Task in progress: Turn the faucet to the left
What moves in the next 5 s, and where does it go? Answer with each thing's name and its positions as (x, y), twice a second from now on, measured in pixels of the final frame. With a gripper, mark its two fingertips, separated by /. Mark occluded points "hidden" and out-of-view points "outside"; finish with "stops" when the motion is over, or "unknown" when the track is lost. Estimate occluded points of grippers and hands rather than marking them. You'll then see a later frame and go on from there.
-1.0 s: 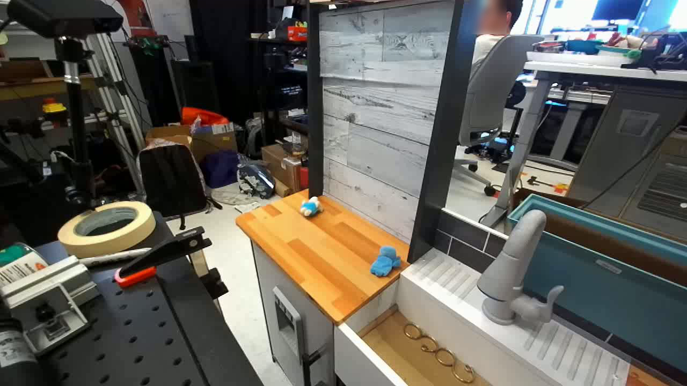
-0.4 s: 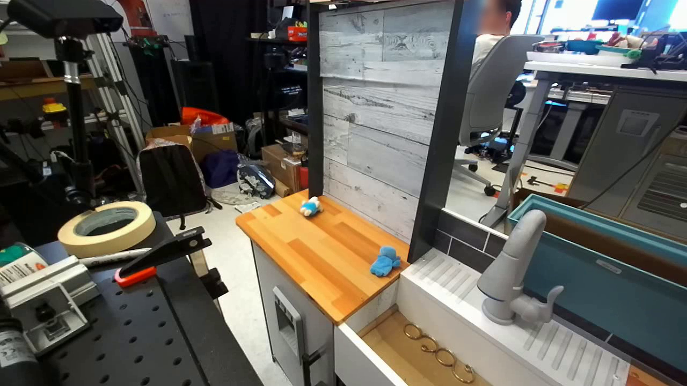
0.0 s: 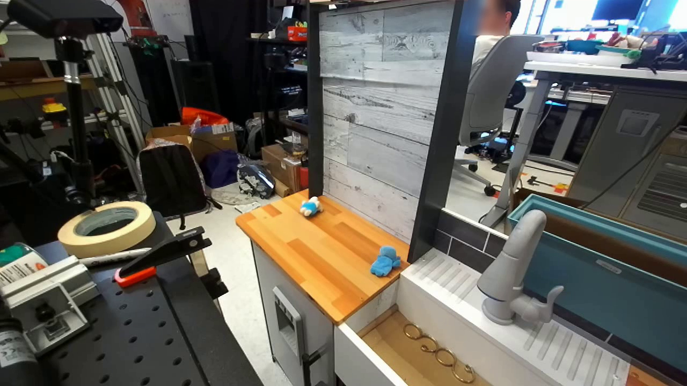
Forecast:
gripper: outside outside outside/(608, 80) (671, 241)/(525, 194) (594, 285)/(492, 239) (553, 303)/(469, 260) (540, 316)/(460, 280) (507, 304)/(436, 276) (504, 302)/(433, 278) (500, 294)/(431, 274) (464, 256)/(408, 236)

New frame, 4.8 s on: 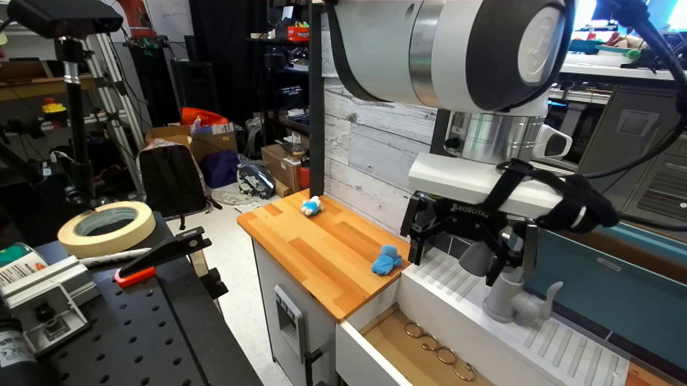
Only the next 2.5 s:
gripper: (487, 285)/(421, 263) (440, 220)/(393, 205) (437, 221)/(392, 207) (421, 251)/(373, 234) (387, 268)/(338, 246) (378, 266)/(328, 242)

